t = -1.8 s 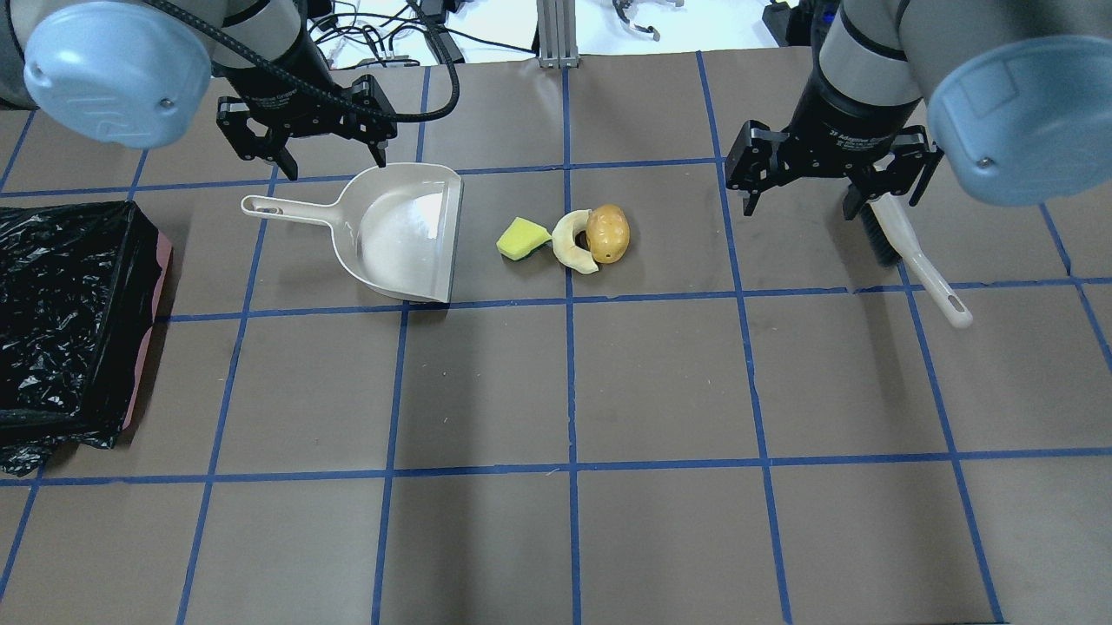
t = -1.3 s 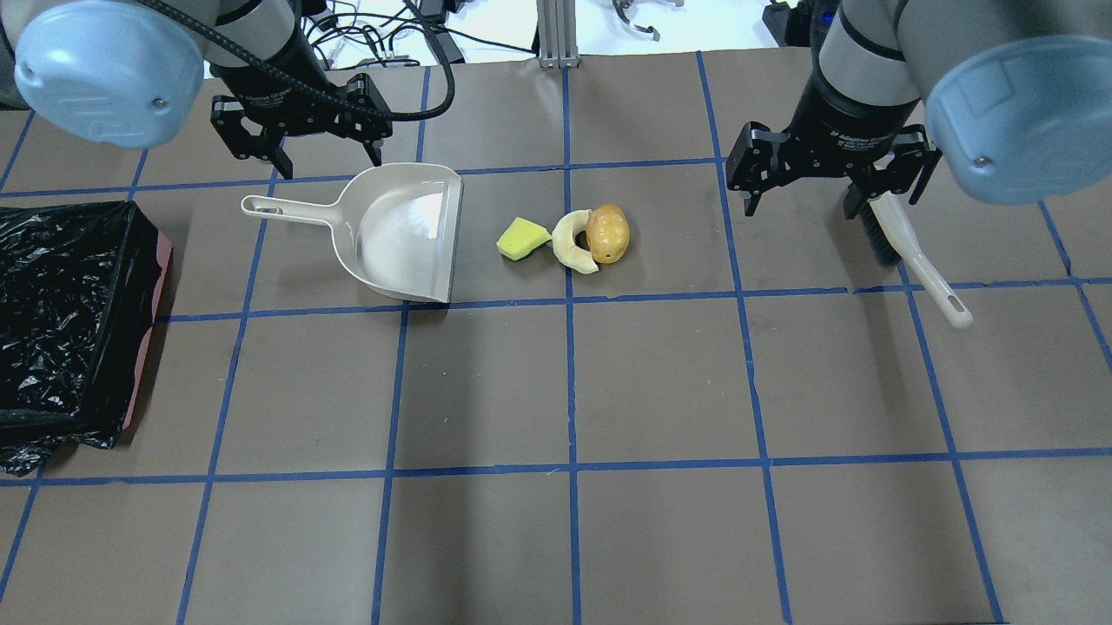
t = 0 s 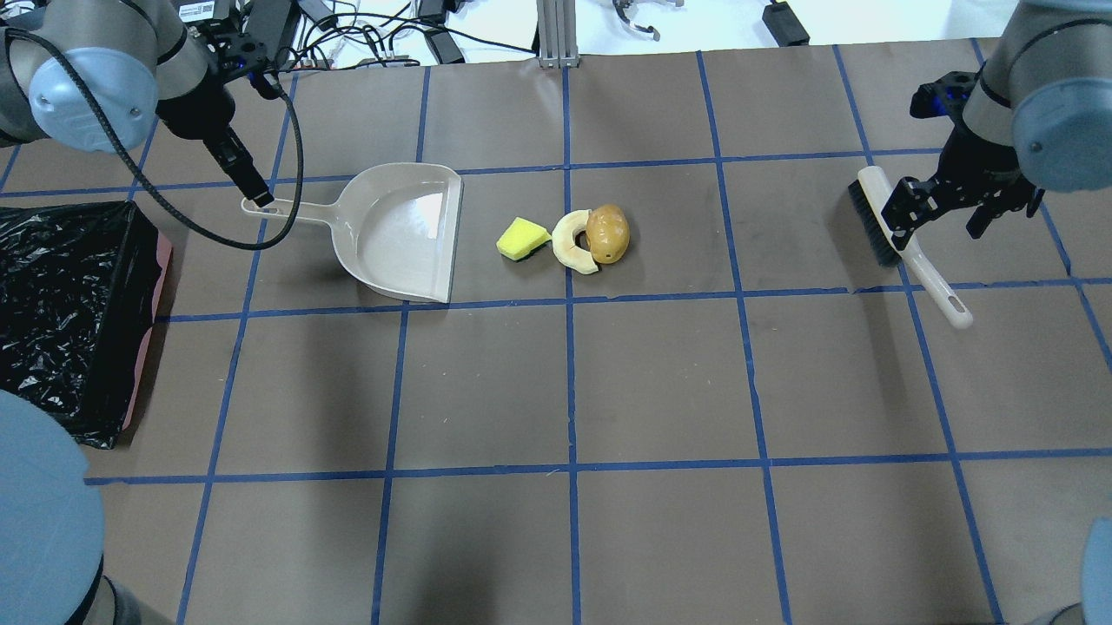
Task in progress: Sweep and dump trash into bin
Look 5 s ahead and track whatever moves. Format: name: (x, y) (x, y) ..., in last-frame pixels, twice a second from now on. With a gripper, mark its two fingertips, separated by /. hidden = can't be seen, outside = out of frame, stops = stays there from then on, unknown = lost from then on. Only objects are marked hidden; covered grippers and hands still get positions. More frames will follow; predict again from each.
white hand brush with black bristles: (903, 241) (903, 241) (903, 241) (903, 241) (893, 242) (865, 243) (837, 244) (795, 251) (752, 262) (714, 266) (688, 268)
robot's left gripper: (238, 160)/(268, 202) (261, 166)/(270, 215) (278, 172)/(276, 221) (289, 185)/(284, 228) (284, 189)/(276, 233) (283, 194)/(276, 235) (286, 202)/(279, 235) (286, 209)/(281, 232) stops
robot's right gripper: (896, 244)/(966, 234) (910, 282)/(971, 267) (912, 304)/(967, 288) (917, 307)/(956, 296) (929, 303)/(946, 299) (925, 302)/(944, 299) (865, 303)/(886, 300) (798, 316)/(819, 314) (753, 329)/(773, 328) (710, 335)/(730, 335) (683, 336)/(703, 337)

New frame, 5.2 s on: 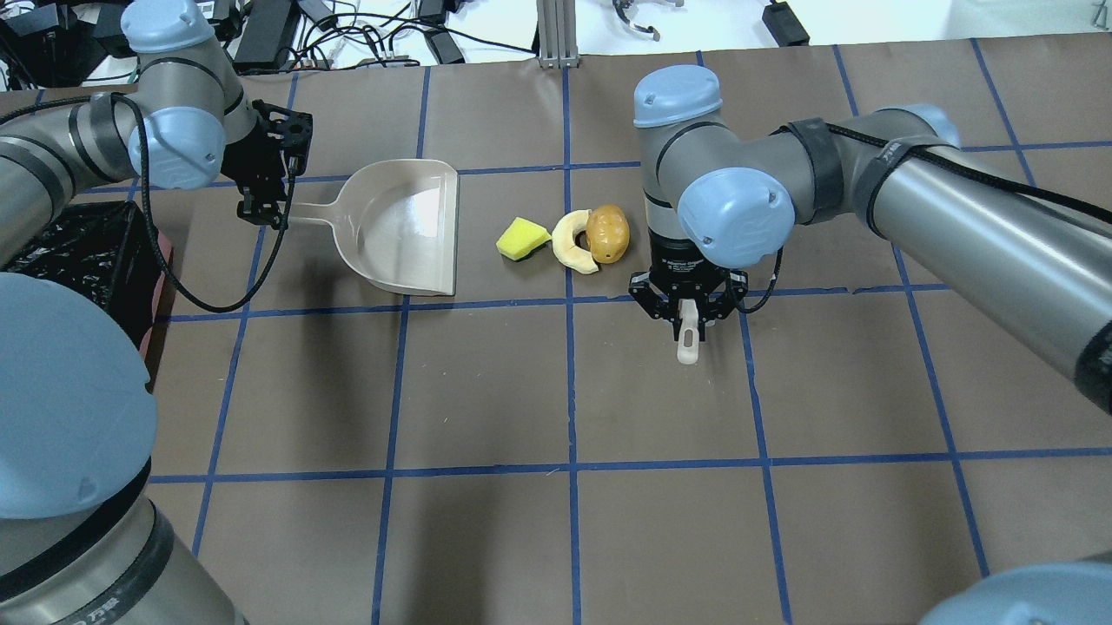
white hand brush with black bristles: (683, 269) (654, 264) (636, 264) (610, 259) (582, 252) (555, 245) (526, 251) (500, 256) (466, 268) (448, 270) (416, 266)
yellow sponge piece: (523, 240) (523, 240) (522, 240) (507, 238) (488, 237) (464, 234) (447, 230) (434, 222) (402, 218) (387, 217) hidden
pale curved peel piece: (572, 243) (572, 243) (571, 243) (556, 240) (537, 238) (513, 234) (495, 233) hidden hidden hidden hidden
robot's right gripper: (677, 337)/(697, 338) (652, 332)/(671, 333) (629, 331)/(648, 333) (598, 324)/(615, 327) (570, 318)/(587, 322) (530, 307)/(547, 312) (504, 313)/(521, 318) (475, 321)/(492, 326) (440, 333)/(458, 337) (405, 328)/(423, 333) (383, 319)/(400, 325)

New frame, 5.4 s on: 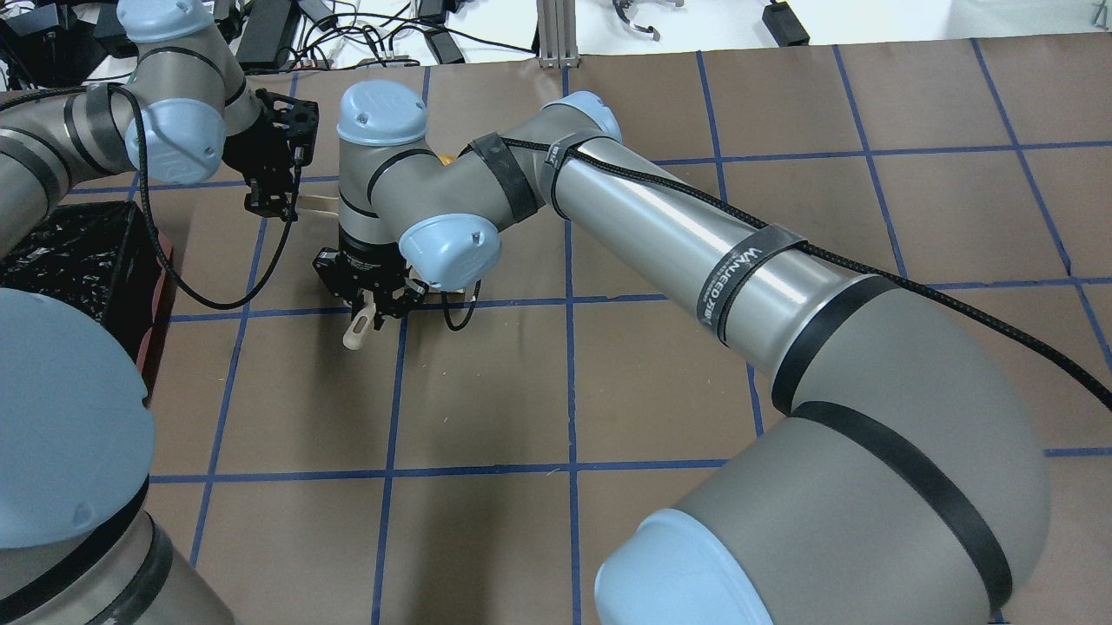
beige dustpan: (384, 220) (384, 220) (384, 220) (385, 219) (386, 216) (371, 202) (354, 186) (295, 169) (218, 165) (137, 166) (62, 186)
white hand brush with black bristles: (387, 262) (381, 270) (379, 280) (416, 273) (498, 261) (607, 251) (689, 234) (808, 216) (869, 206) (903, 200) (903, 212)
yellow sponge piece: hidden hidden hidden (381, 212) (381, 209) (367, 196) (349, 184) (288, 170) (212, 169) (132, 173) (52, 195)
pale curved peel piece: hidden hidden hidden hidden (421, 223) (410, 208) (394, 194) (337, 177) (264, 170) (186, 170) (107, 191)
orange-brown potato: (438, 175) (430, 174) (426, 174) hidden (422, 169) (408, 152) (390, 137) (324, 119) (243, 115) (159, 118) (80, 136)
robot's left gripper: (295, 203)/(292, 221) (296, 203)/(292, 221) (297, 203)/(294, 221) (297, 203)/(294, 221) (296, 201)/(294, 219) (283, 194)/(281, 212) (250, 184)/(249, 203) (189, 179)/(190, 199) (103, 180)/(105, 200) (10, 200)/(15, 219) outside
robot's right gripper: (360, 318)/(378, 325) (353, 324)/(371, 331) (347, 338)/(366, 345) (379, 336)/(398, 342) (486, 324)/(506, 329) (602, 322)/(623, 324) (701, 303)/(723, 303) (821, 279)/(843, 276) (897, 263)/(917, 260) (922, 261)/(941, 258) (920, 271)/(939, 269)

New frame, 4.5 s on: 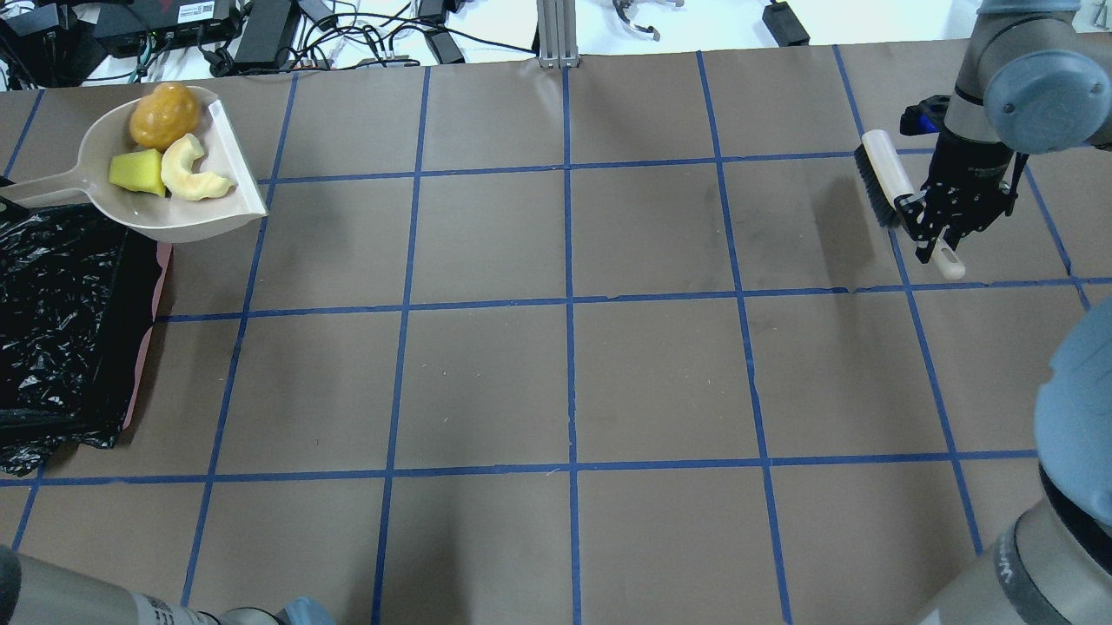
beige dustpan: (142, 165) (68, 185) (25, 211) (12, 240) (9, 269) (5, 298) (9, 303) (10, 283) (11, 259) (12, 248) (15, 235)
white hand brush with black bristles: (903, 200) (903, 211) (901, 221) (899, 225) (899, 225) (900, 224) (896, 226) stops
yellow sponge piece: (137, 172) (57, 193) hidden hidden hidden hidden hidden hidden hidden (50, 318) (50, 318)
pale curved peel piece: (191, 168) (113, 190) (51, 217) (26, 233) hidden hidden hidden hidden hidden (87, 351) (87, 351)
orange-brown potato: (165, 116) (85, 135) (31, 157) (10, 183) (5, 210) (0, 237) (2, 261) (3, 252) (13, 241) (71, 249) (100, 260)
robot's left gripper: (16, 199)/(21, 218) outside outside outside outside outside outside outside outside outside outside
robot's right gripper: (921, 260)/(941, 258) (920, 270)/(939, 268) (919, 278)/(937, 276) (916, 285)/(935, 283) (918, 280)/(937, 278) (917, 282)/(936, 280) (910, 285)/(928, 284) stops

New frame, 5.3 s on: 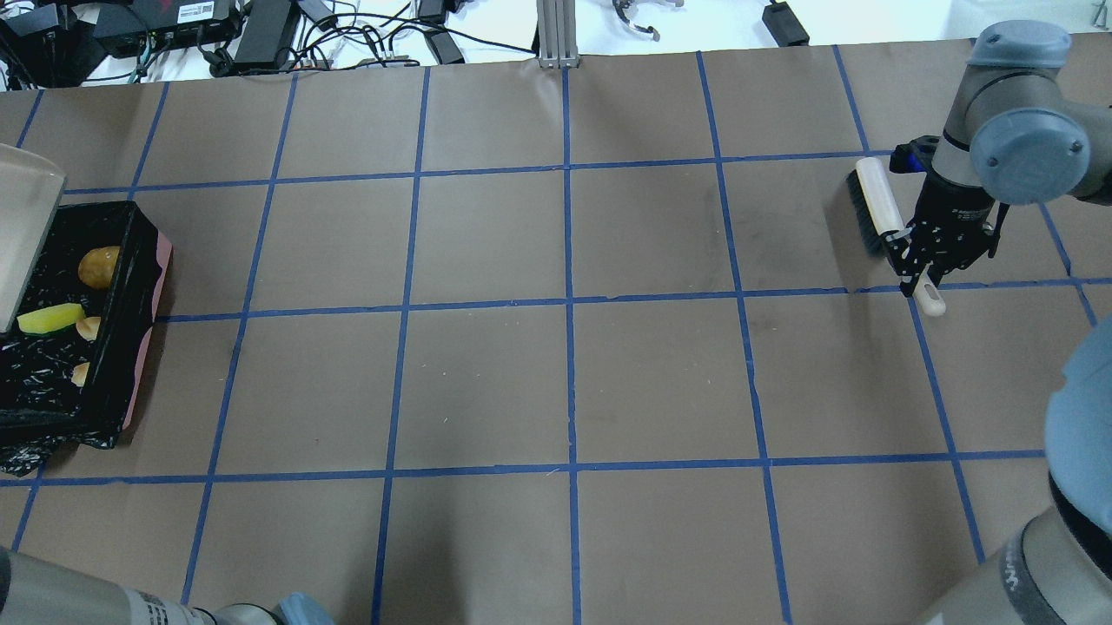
beige dustpan: (19, 226) (119, 217) (218, 208) (318, 199) (352, 211) (366, 212) (379, 208) (380, 208) (382, 208) (375, 209) (370, 211)
robot's left gripper: outside outside (78, 125)/(69, 149) (207, 161)/(199, 183) (255, 192)/(250, 210) (278, 184)/(274, 202) (287, 173)/(281, 191) (287, 179)/(282, 196) (294, 179)/(289, 196) (288, 179)/(284, 197) (282, 183)/(277, 204)
robot's right gripper: (905, 294)/(924, 292) (899, 294)/(930, 292) (897, 290)/(937, 287) (903, 259)/(958, 253) (935, 207)/(1014, 197) (973, 190)/(1068, 179) (947, 197)/(1050, 189) (823, 189)/(921, 189) (764, 179)/(858, 181) (761, 181)/(855, 183) (752, 180)/(844, 181)

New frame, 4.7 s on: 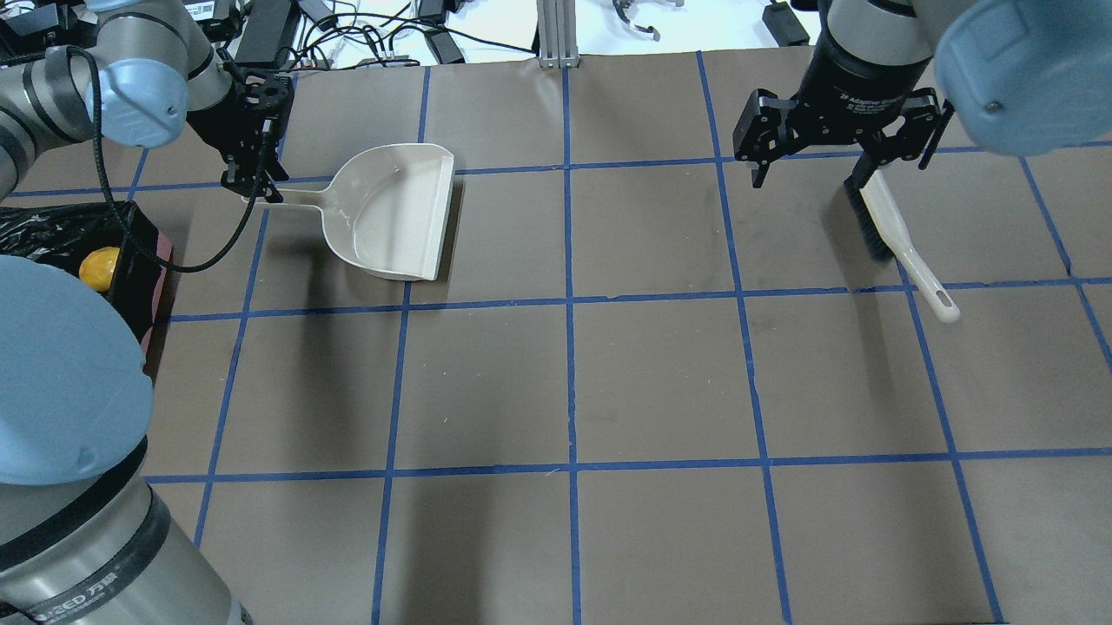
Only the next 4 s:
robot's left gripper: (283, 183)/(278, 202) (280, 179)/(275, 201) (246, 143)/(239, 180) (116, 138)/(114, 181) (23, 145)/(33, 191) (78, 95)/(108, 134) (152, 77)/(202, 102) (216, 87)/(285, 96) (279, 115)/(358, 113)

